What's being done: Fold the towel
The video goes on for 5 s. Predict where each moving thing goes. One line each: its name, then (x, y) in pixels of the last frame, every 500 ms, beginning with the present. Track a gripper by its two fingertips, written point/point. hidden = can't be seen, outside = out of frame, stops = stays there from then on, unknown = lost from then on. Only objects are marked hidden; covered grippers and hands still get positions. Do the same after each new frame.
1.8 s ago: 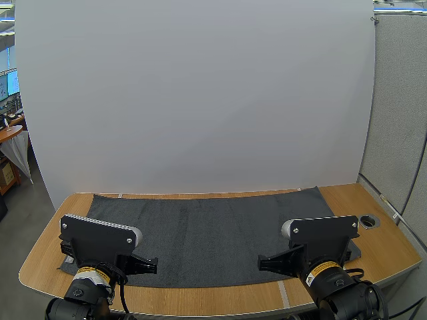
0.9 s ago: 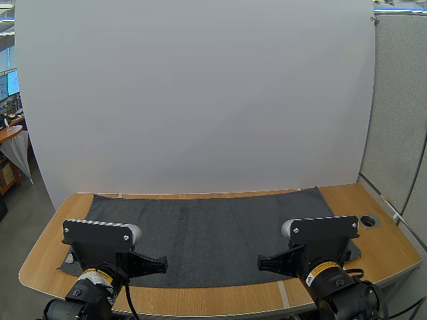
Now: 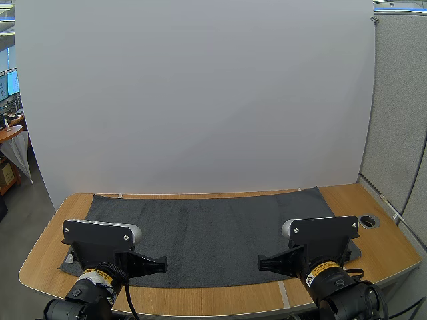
robot's right gripper: (296, 245)/(296, 245) (296, 242)/(296, 242) (316, 186)/(316, 186) (337, 143)/(337, 143) (324, 121)/(324, 121) (306, 119)/(342, 112) (339, 147)/(369, 144) (331, 157)/(356, 153) (325, 176)/(347, 172) (312, 191)/(333, 188) (317, 181)/(337, 183)

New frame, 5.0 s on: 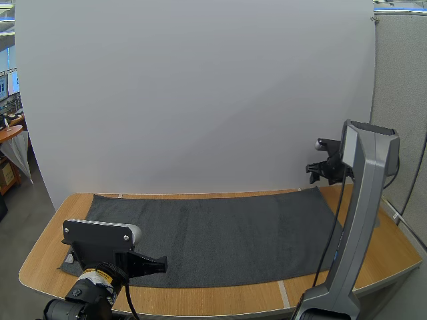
dark gray towel: (212, 239) (212, 239) (212, 239) (212, 239) (212, 239) (212, 239) (211, 238) (206, 237) (192, 235) (176, 236) (164, 237)
robot's right gripper: (317, 181)/(337, 183) (316, 189)/(335, 192) (312, 186)/(330, 188) (310, 190)/(328, 193) (306, 191)/(324, 193) (316, 193)/(316, 193) (309, 176)/(309, 176) (280, 157)/(281, 157) (234, 147)/(234, 147) (192, 149)/(192, 149) (156, 153)/(156, 153)

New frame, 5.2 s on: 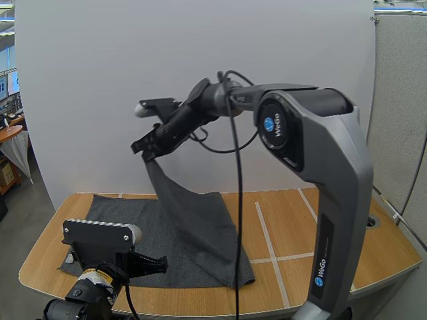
dark gray towel: (159, 237) (157, 238) (154, 239) (151, 240) (148, 241) stops
robot's right gripper: (144, 160)/(144, 160) (126, 179)/(126, 179) (114, 186)/(114, 186) (103, 188)/(104, 188) (96, 192)/(96, 191) (96, 192)/(96, 192) (87, 193)/(87, 193) (81, 195)/(98, 185) (81, 193)/(100, 181) (110, 159)/(115, 157) (153, 118)/(153, 118)

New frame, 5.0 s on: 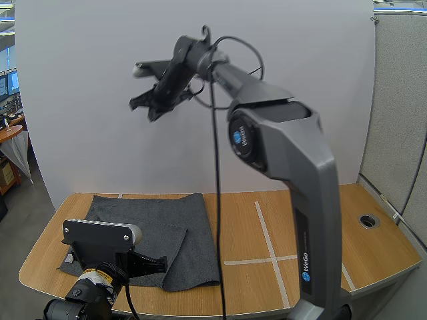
robot's left gripper: (132, 236)/(132, 236) (132, 236)/(132, 236) (132, 236)/(132, 236) (132, 236)/(132, 236) (132, 236)/(132, 236) (132, 236)/(132, 236) (132, 236)/(132, 236) (132, 236)/(132, 236) (131, 236)/(131, 236) (118, 205)/(118, 205) (119, 199)/(119, 199)
robot's right gripper: (153, 118)/(153, 118) (204, 64)/(204, 64) (224, 96)/(224, 96) (235, 132)/(235, 132) (224, 132)/(224, 132) (233, 138)/(233, 138) (247, 141)/(247, 141) (261, 136)/(261, 136) stops

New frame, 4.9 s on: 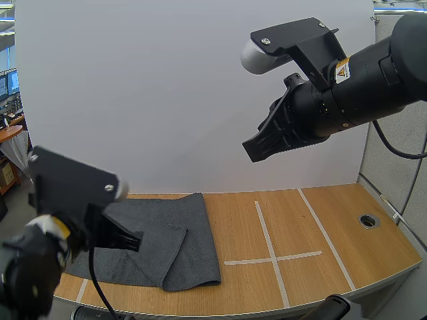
robot's left gripper: (112, 200)/(112, 200) (148, 187)/(148, 187) (159, 204)/(180, 219) (168, 218)/(186, 233) (173, 218)/(191, 232) (175, 217)/(191, 233) (177, 216)/(194, 231) (178, 222)/(194, 237) (182, 226)/(189, 233) (179, 227)/(179, 227) (142, 227)/(142, 227)

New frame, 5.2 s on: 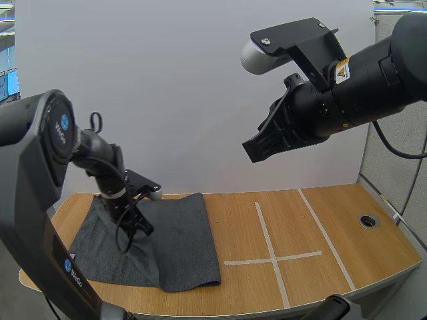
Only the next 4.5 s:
robot's left gripper: (130, 232)/(130, 233) (109, 234)/(109, 235) (91, 230)/(92, 231) (78, 231)/(78, 231) (68, 235)/(69, 235) (66, 240)/(66, 240) (62, 246)/(62, 246) (54, 240)/(75, 252) (51, 212)/(72, 227) (70, 179)/(87, 192)

